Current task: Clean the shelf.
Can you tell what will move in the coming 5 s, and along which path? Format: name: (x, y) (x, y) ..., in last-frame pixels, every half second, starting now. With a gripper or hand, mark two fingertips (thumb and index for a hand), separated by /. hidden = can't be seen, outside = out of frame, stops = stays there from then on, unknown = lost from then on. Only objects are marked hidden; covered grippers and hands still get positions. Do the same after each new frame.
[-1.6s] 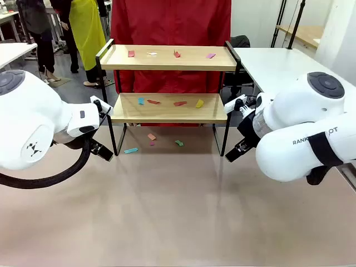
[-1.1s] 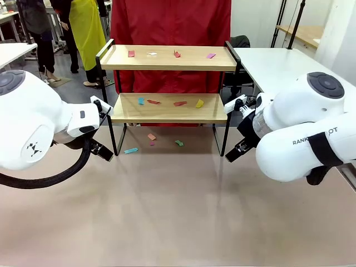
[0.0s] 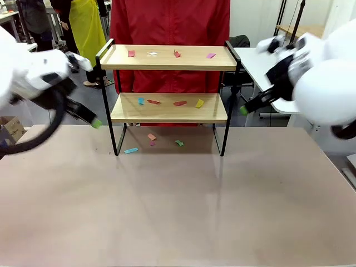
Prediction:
robot's left gripper: (101, 128)/(83, 119) (52, 109)/(52, 101) (45, 122)/(51, 111) (44, 121)/(51, 110) (47, 119)/(55, 110) (47, 114)/(56, 104) (46, 111)/(54, 100) (45, 108)/(50, 95) (43, 106)/(48, 92) stops
robot's right gripper: (262, 103)/(242, 113) (309, 80)/(295, 91) (325, 95)/(319, 108) (326, 94)/(319, 107) (328, 95)/(324, 106) (317, 96)/(315, 108) (316, 95)/(315, 106) (317, 96)/(316, 107) (318, 92)/(316, 103) stops

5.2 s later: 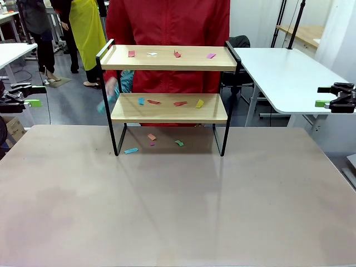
turquoise microfiber duster: (118, 90) (94, 72) (89, 72) (90, 70) (90, 68) (89, 67) (88, 66) stops
hand on the left: (111, 95)/(112, 102) (87, 71)/(89, 83) (80, 75)/(83, 86) (81, 73)/(85, 85) (81, 71)/(85, 83) (80, 70)/(84, 82) (78, 69)/(84, 81) stops
robot's left gripper: (42, 104)/(47, 90) (42, 104)/(47, 90) (42, 104)/(47, 90) (42, 104)/(47, 90) (42, 104)/(47, 90) (36, 96)/(41, 83) (22, 63)/(22, 57) (19, 42)/(9, 39) (24, 40)/(5, 36) (28, 41)/(10, 38) (56, 51)/(32, 44)

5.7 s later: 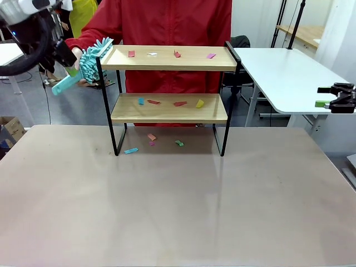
turquoise microfiber duster: (85, 66) (85, 66) (84, 66) (83, 69) (82, 74) (80, 77) (81, 75) (56, 86) (24, 101) (24, 125) (29, 144)
hand on the left: (76, 69)/(80, 83) (76, 69)/(81, 83) (75, 69)/(80, 83) (74, 71)/(79, 85) (71, 73)/(78, 90) (69, 75)/(77, 94) outside outside outside outside outside
robot's left gripper: (75, 76)/(51, 69) (81, 86)/(57, 80) (73, 88)/(65, 86) (68, 88)/(65, 87) (66, 89)/(62, 88) (65, 93)/(61, 92) (65, 91)/(62, 90) (41, 91)/(37, 90) outside outside outside

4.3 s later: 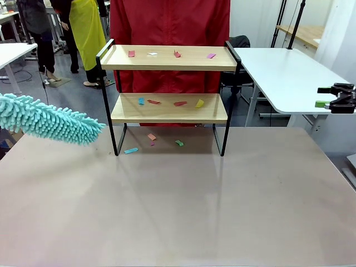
turquoise microfiber duster: (21, 114) (28, 142) (29, 145) (29, 146) (29, 146) (29, 146) (29, 146) (29, 146) (61, 152) (99, 157) (119, 164)
robot's left gripper: outside outside outside outside outside outside outside outside outside (31, 148)/(33, 146) (76, 176)/(76, 173)

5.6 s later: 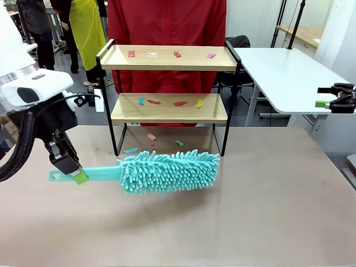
turquoise microfiber duster: (136, 173) (154, 166) (172, 159) (181, 161) (189, 157) (194, 151) (200, 146) (201, 145) (201, 145) (197, 142) (184, 140)
robot's left gripper: (84, 181)/(84, 178) (111, 185)/(110, 182) (141, 182)/(137, 180) (161, 186)/(157, 184) (176, 184)/(172, 183) (188, 179)/(184, 179) (199, 169)/(195, 169) (205, 175)/(201, 175) (207, 177)/(203, 177) (202, 174)/(198, 174) (188, 173)/(184, 173)

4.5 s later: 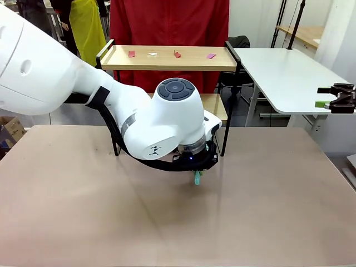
turquoise microfiber duster: (197, 142) (184, 140) (163, 140) (146, 138) (128, 138) (127, 139) (130, 140) (133, 142) (139, 144) (145, 148) (149, 150)
robot's left gripper: (202, 174)/(198, 174) (188, 173)/(184, 173) (164, 170)/(160, 170) (143, 169)/(139, 168) (121, 168)/(117, 168) (116, 162)/(112, 162) (117, 163)/(113, 162) (124, 160)/(120, 159) (120, 159)/(117, 157) (121, 164)/(119, 162) (105, 168)/(104, 166)

